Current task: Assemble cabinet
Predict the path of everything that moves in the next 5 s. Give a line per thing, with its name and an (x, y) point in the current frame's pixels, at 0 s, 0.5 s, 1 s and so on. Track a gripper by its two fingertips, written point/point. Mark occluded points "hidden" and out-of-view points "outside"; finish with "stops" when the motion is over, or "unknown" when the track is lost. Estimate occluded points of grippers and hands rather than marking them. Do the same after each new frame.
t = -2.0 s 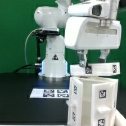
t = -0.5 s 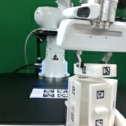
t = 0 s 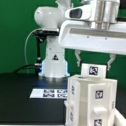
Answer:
white cabinet top block: (94, 70) (92, 69) (92, 70) (93, 70) (96, 71) (100, 71) stops
white cabinet body with doors: (92, 103) (92, 103) (91, 103) (91, 103) (94, 103) (98, 103) stops
gripper: (83, 66)/(103, 69) (85, 66)/(104, 69) (89, 66)/(100, 70) (92, 66)/(99, 70) (99, 68)/(95, 70) (106, 68)/(100, 70) (107, 62)/(102, 64) (107, 56)/(107, 56) (103, 54)/(117, 53) (102, 54)/(124, 52) (101, 54)/outside

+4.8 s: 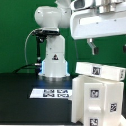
gripper: (98, 54)/(123, 52) (101, 55)/(125, 54) (101, 54)/(119, 53) (103, 56)/(117, 55) (102, 63)/(114, 62) (101, 67)/(113, 65) (100, 68)/(112, 66) (97, 69)/(110, 67) (96, 70)/(109, 69) (95, 70)/(110, 69) (92, 69)/(112, 71)

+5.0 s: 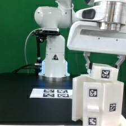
white cabinet top block: (103, 72) (102, 72) (104, 72) (106, 73) (108, 73) (109, 73) (107, 73) stops
white cabinet body with doors: (98, 103) (99, 103) (101, 103) (102, 103) (103, 103) (104, 103) (103, 103) stops
gripper: (92, 69)/(112, 71) (93, 68)/(113, 72) (94, 68)/(112, 72) (99, 69)/(109, 72) (105, 69)/(105, 72) (108, 69)/(105, 72) (109, 66)/(108, 69) (110, 59)/(115, 61) (106, 56)/(122, 59) (106, 57)/outside (101, 58)/outside

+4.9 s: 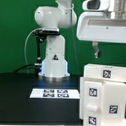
white cabinet top block: (107, 73) (107, 73) (107, 73) (107, 73) (107, 73) (107, 73) (107, 73) (106, 73) (105, 73) stops
white cabinet body with doors: (103, 103) (103, 103) (103, 103) (103, 103) (103, 103) (103, 103) (103, 103) (102, 103) (102, 103) (101, 103) (99, 103)
gripper: (101, 58)/outside (103, 57)/(125, 58) (103, 59)/(119, 57) (107, 60)/(113, 57) (107, 64)/(111, 60) (109, 69)/(112, 65) (107, 71)/(111, 66) (103, 71)/(109, 67) (103, 71)/(107, 67) (101, 71)/(109, 68) (96, 70)/(112, 70)

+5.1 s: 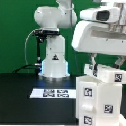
gripper: (95, 69)/(113, 70) (94, 68)/(115, 71) (95, 68)/(114, 72) (98, 69)/(110, 72) (103, 68)/(106, 72) (108, 69)/(107, 73) (112, 57)/(114, 60) (111, 57)/(119, 58) (105, 54)/outside (104, 55)/outside (100, 58)/(121, 59)

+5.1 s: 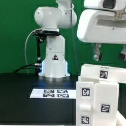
white cabinet top block: (104, 73) (104, 73) (104, 73) (104, 73) (104, 73) (103, 73) (102, 73) (102, 73) (102, 72) (94, 72) (95, 72)
white cabinet body with doors: (97, 103) (97, 103) (97, 103) (97, 103) (97, 103) (97, 103) (96, 103) (90, 101) (90, 98) (89, 98) (92, 99)
gripper: (100, 60)/(119, 60) (102, 61)/(115, 59) (104, 66)/(109, 62) (105, 70)/(107, 65) (102, 73)/(105, 68) (100, 72)/(103, 68) (97, 72)/(104, 69) (91, 69)/(107, 69) (90, 68)/(110, 70) (87, 67)/(106, 71) (90, 67)/(107, 72)

